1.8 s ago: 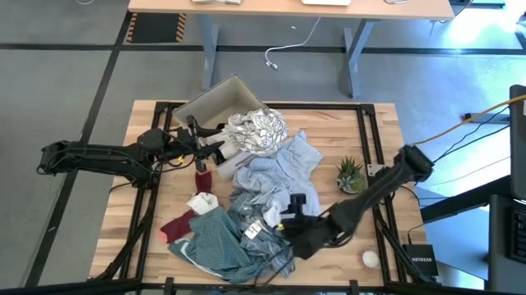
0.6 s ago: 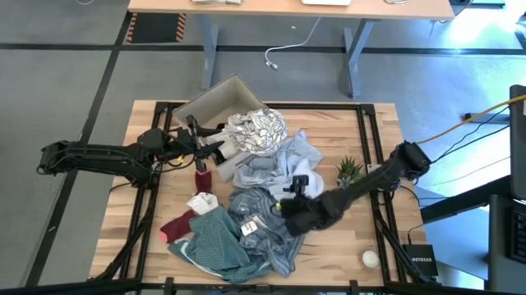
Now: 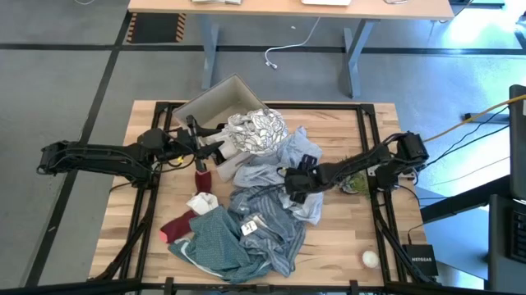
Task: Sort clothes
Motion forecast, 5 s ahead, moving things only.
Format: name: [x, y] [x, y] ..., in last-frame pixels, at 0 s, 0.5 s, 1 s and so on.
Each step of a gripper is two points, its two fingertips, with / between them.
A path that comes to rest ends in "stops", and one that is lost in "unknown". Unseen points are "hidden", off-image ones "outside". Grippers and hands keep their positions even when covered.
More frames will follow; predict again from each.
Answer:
light blue shirt: [281, 173] [281, 173] [280, 174] [281, 175] [270, 175] [248, 117] [243, 121] [238, 125] [235, 127] stops
robot's left gripper: [221, 130]/[223, 140] [221, 131]/[223, 140] [221, 131]/[223, 140] [221, 131]/[223, 140] [221, 130]/[223, 140] [221, 130]/[223, 140] [198, 111]/[203, 119] [184, 105]/[191, 110] [183, 106]/[191, 111] [185, 106]/[193, 111] [198, 118]/[201, 127]
robot's right gripper: [294, 183]/[298, 172] [291, 184]/[293, 177] [289, 179]/[290, 178] [284, 178]/[285, 177] [263, 160]/[263, 159] [271, 60]/[272, 58] [239, 70]/[240, 68] [249, 101]/[255, 90] [284, 151]/[287, 138] [255, 147]/[259, 134] [222, 149]/[225, 134]

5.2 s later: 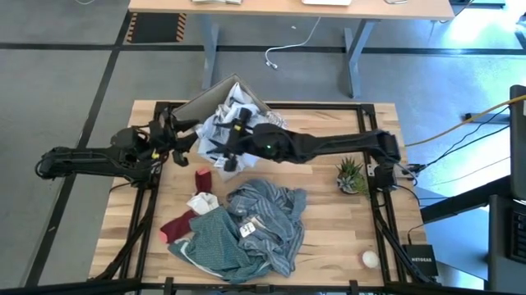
blue striped shirt: [269, 223] [269, 223] [269, 223] [269, 223] [269, 223] [270, 220] [271, 216] [273, 211] [277, 206] [258, 190] [241, 136]
robot's right gripper: [210, 140]/[215, 126] [214, 113]/[223, 101] [230, 135]/[235, 122] [276, 213]/[273, 198] [268, 228]/[265, 215] [260, 233]/[258, 214] [267, 232]/[266, 212] [270, 208]/[270, 204] [269, 200]/[269, 200] [257, 170]/[257, 169] [268, 49]/[269, 48]

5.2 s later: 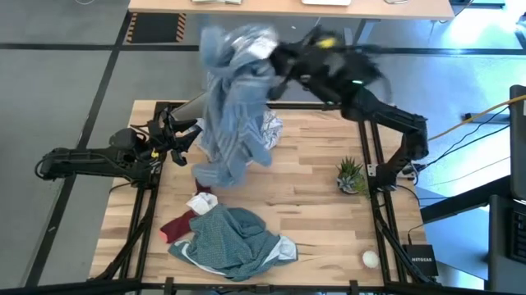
blue striped shirt: [235, 105] [235, 141] [230, 136] [229, 134] [228, 133] [227, 124] [229, 118] [232, 117] [226, 119] [223, 120] [222, 121]
robot's left gripper: [198, 121]/[201, 130] [198, 121]/[201, 130] [198, 122]/[201, 130] [198, 121]/[201, 130] [198, 121]/[201, 130] [198, 121]/[201, 130] [199, 123]/[201, 132] [199, 124]/[201, 133] [198, 123]/[201, 132] [204, 124]/[206, 133] [210, 118]/[215, 125]
robot's right gripper: [261, 38]/[262, 37] [238, 105]/[240, 99] [272, 154]/[274, 140] [262, 172]/[264, 161] [232, 177]/[233, 164] [233, 91]/[243, 80] [252, 126]/[258, 112] [275, 149]/[279, 137] [246, 129]/[253, 117] [243, 130]/[249, 120] [232, 118]/[240, 106]

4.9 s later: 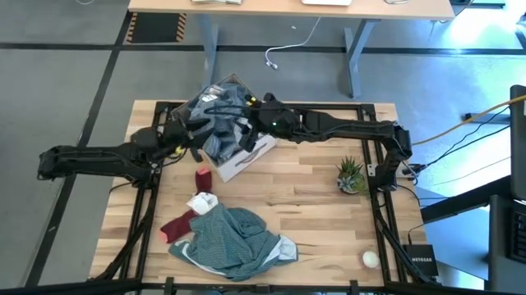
green checked shirt: [232, 243] [232, 243] [232, 243] [232, 243] [232, 243] [232, 243] [232, 243] [232, 243] [232, 243] [230, 241] [228, 206]
robot's left gripper: [210, 120]/[214, 128] [214, 118]/[219, 124] [193, 111]/[196, 119] [189, 115]/[192, 123] [190, 116]/[192, 123] stops
robot's right gripper: [236, 122]/[243, 110] [226, 107]/[234, 98] [234, 122]/[241, 112] [244, 166]/[246, 152] [235, 214]/[234, 200] [235, 228]/[234, 216] [233, 237]/[231, 225] [232, 240]/[230, 229] [226, 225]/[225, 220] [217, 215]/[217, 215] [217, 162]/[217, 162]

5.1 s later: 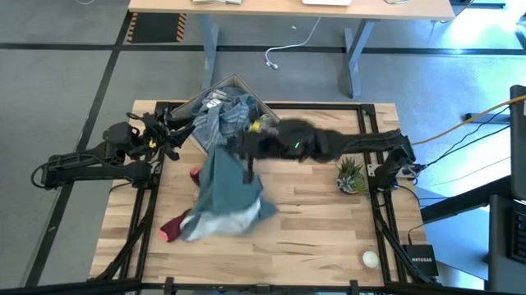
green checked shirt: [228, 197] [248, 120] [254, 127] [248, 133] [246, 133] [246, 133] [245, 133] [243, 133] stops
robot's left gripper: [193, 118]/[196, 126] [193, 118]/[196, 126] [194, 118]/[197, 126] [197, 119]/[200, 126] [199, 121]/[202, 129] [199, 121]/[202, 128] [199, 120]/[202, 128] [199, 120]/[202, 127] [207, 122]/[210, 129] [231, 130]/[233, 137] [209, 120]/[215, 124]
robot's right gripper: [216, 145]/[216, 145] [257, 31]/[257, 31] [219, 63]/[220, 62] [236, 97]/[240, 87] [290, 130]/[294, 119] [303, 145]/[307, 136] [276, 150]/[280, 141] [241, 108]/[247, 99] [226, 120]/[228, 113] [246, 110]/[249, 102] [273, 136]/[275, 128]

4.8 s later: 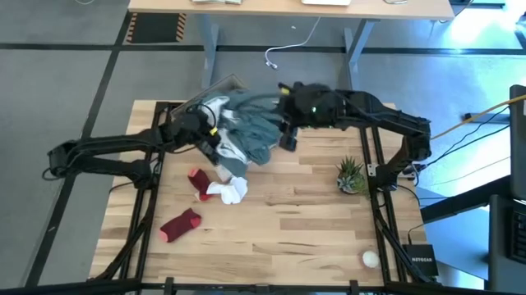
green checked shirt: [240, 131] [240, 131] [238, 129] [226, 129] [224, 129] [227, 122] stops
white sock: [229, 190] [229, 190] [229, 190] [229, 190] [229, 190] [229, 190] [229, 190] [229, 190] [230, 190] [229, 189] [223, 178]
robot's left gripper: [213, 119]/[219, 124] [211, 121]/[217, 126] [210, 114]/[216, 119] [221, 139]/[221, 147] [233, 150]/[233, 158] [213, 126]/[219, 132] [211, 125]/[216, 132] [201, 130]/[205, 137] stops
robot's right gripper: [267, 121]/[269, 112] [278, 149]/[279, 142] [252, 138]/[256, 131] [241, 114]/[245, 108] [242, 114]/[246, 108] [237, 139]/[240, 132] [242, 161]/[244, 151] [237, 196]/[236, 181] [234, 189]/[234, 177] [241, 187]/[241, 185] [232, 171]/[232, 170]

